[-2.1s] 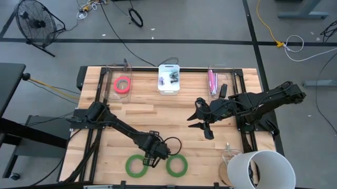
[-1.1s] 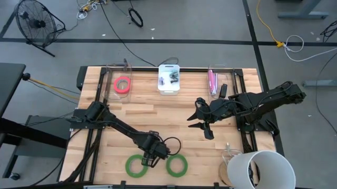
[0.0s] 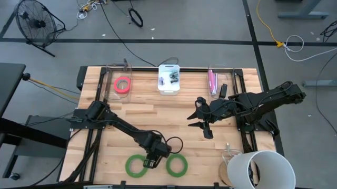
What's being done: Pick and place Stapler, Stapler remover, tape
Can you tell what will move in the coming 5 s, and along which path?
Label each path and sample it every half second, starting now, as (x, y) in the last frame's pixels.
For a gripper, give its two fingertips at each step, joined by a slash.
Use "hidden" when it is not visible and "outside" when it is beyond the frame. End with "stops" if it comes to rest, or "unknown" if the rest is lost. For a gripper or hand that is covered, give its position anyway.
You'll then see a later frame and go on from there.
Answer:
robot's left gripper: (156, 154)/(155, 158) (157, 152)/(157, 153) (156, 132)/(156, 133) (161, 94)/(162, 96) (166, 69)/(166, 70) (169, 73)/(170, 74) (168, 73)/(171, 77) (170, 80)/(172, 84) (147, 113)/(148, 118) (140, 135)/(139, 141) (134, 151)/(134, 157)

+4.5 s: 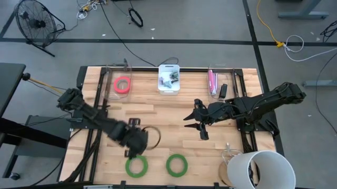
green tape roll: (136, 166) (136, 166) (136, 166) (136, 166) (136, 166) (136, 166) (138, 163) (143, 150) (144, 124) (136, 97) (125, 83)
robot's left gripper: (140, 135)/(139, 141) (134, 151)/(134, 157) (136, 157)/(136, 163) (135, 157)/(136, 163) (133, 153)/(134, 160) (134, 153)/(136, 160) (135, 152)/(136, 157) (140, 139)/(140, 142) (141, 113)/(141, 116) (133, 86)/(135, 89) (118, 74)/(120, 75)

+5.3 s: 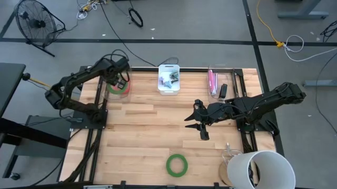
robot's left gripper: (109, 80)/(112, 81) (111, 81)/(115, 82) (109, 80)/(117, 84) (127, 74)/(134, 79) (140, 94)/(143, 102) (144, 103)/(147, 112) (148, 108)/(151, 117) stops
robot's right gripper: (185, 127)/(185, 121) (185, 126)/(184, 121) (185, 126)/(184, 121) (181, 142)/(180, 137) (185, 156)/(185, 151) (183, 160)/(183, 153) (181, 158)/(182, 150) (180, 162)/(181, 155) (180, 164)/(180, 157) (178, 166)/(179, 159) (178, 164)/(179, 160)

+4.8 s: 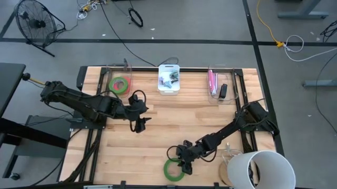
green tape roll: (174, 170) (174, 159) (173, 146) (169, 121) (166, 97) (164, 97) (156, 91) (137, 79) (123, 76) (120, 81) (120, 84)
robot's left gripper: (149, 109)/(152, 118) (149, 109)/(152, 118) (150, 109)/(153, 118) (154, 109)/(156, 118) (162, 99)/(165, 108) (163, 101)/(164, 105) (158, 95)/(160, 98) (135, 80)/(137, 82) (122, 76)/(125, 78) (115, 80)/(117, 82) (115, 80)/(117, 82)
robot's right gripper: (178, 165)/(179, 158) (178, 162)/(178, 160) (173, 137)/(173, 136) (174, 101)/(175, 100) (171, 89)/(172, 88) (171, 90)/(172, 88) (173, 97)/(177, 89) (180, 114)/(184, 105) (180, 118)/(182, 111) stops

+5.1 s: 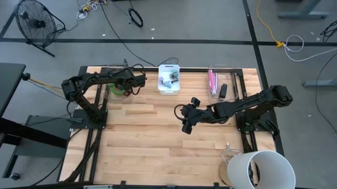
robot's left gripper: (115, 80)/(117, 83) (113, 77)/(117, 82) (118, 77)/(122, 82) (127, 77)/(131, 81) (156, 98)/(158, 104) (161, 127)/(161, 134) (163, 130)/(163, 137) (164, 125)/(164, 132) (153, 120)/(153, 127) (137, 120)/(137, 126) (136, 117)/(136, 122)
robot's right gripper: (178, 118)/(180, 111) (178, 118)/(180, 111) (178, 118)/(180, 111) (178, 118)/(180, 111) (179, 121)/(181, 114) (175, 129)/(177, 121) (172, 130)/(173, 123) (174, 126)/(175, 118) (200, 120)/(199, 113) (208, 124)/(207, 118) (218, 115)/(215, 109)

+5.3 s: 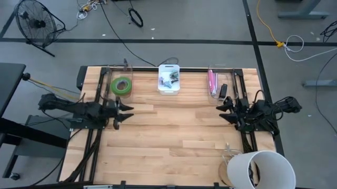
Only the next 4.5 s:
robot's left gripper: (134, 109)/(134, 115) (131, 101)/(131, 106) (130, 96)/(131, 101) (130, 96)/(131, 101) (130, 94)/(131, 99) (129, 92)/(131, 97) (129, 92)/(131, 97) (129, 93)/(131, 97) (130, 96)/(131, 100) (132, 114)/(130, 120)
robot's right gripper: (219, 115)/(216, 108) (219, 115)/(216, 108) (217, 102)/(216, 97) (217, 100)/(217, 95) (211, 107)/(211, 101) (210, 108)/(210, 102) (213, 119)/(211, 112) stops

